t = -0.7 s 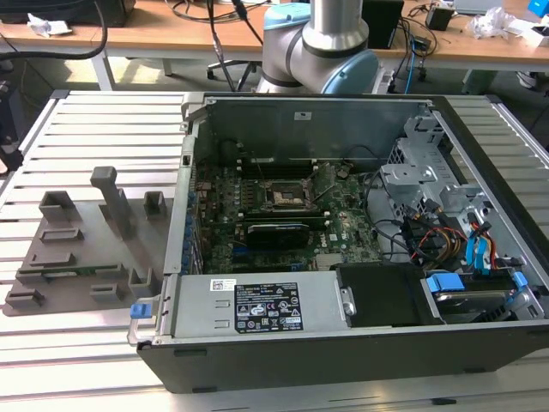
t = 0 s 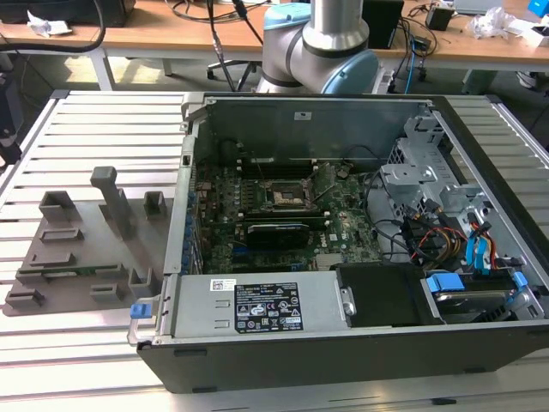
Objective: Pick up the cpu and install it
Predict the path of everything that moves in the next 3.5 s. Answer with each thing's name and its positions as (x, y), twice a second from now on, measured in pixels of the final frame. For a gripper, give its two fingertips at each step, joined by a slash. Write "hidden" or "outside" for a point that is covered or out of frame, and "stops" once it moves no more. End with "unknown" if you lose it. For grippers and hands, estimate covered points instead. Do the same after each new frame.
square silver CPU: (0, 161) hidden hidden hidden hidden hidden hidden (11, 140)
gripper: (15, 165)/outside (15, 160)/outside (13, 153)/outside (10, 148)/outside (9, 148)/outside (10, 148)/outside (22, 149)/outside (39, 148)/outside

